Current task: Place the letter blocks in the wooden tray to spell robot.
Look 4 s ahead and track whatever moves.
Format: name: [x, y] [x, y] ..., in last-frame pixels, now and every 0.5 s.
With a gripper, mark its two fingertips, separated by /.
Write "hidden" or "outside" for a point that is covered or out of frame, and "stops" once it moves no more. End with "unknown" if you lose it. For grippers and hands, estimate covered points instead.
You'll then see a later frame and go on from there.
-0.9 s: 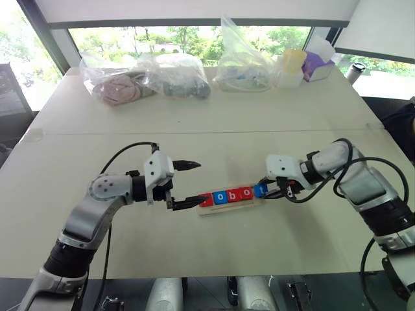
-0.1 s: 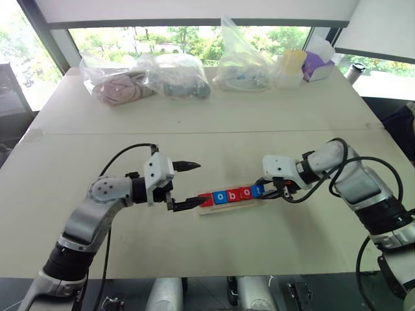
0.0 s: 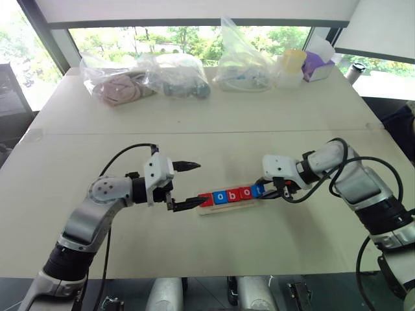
right gripper: [254, 185]/[257, 198] [255, 183]/[258, 196] [256, 182]/[258, 195] [256, 181]/[258, 194] [254, 183]/[256, 196] [252, 185]/[254, 198] [250, 185]/[252, 199] [247, 179]/[252, 201] [252, 160]/[253, 187]

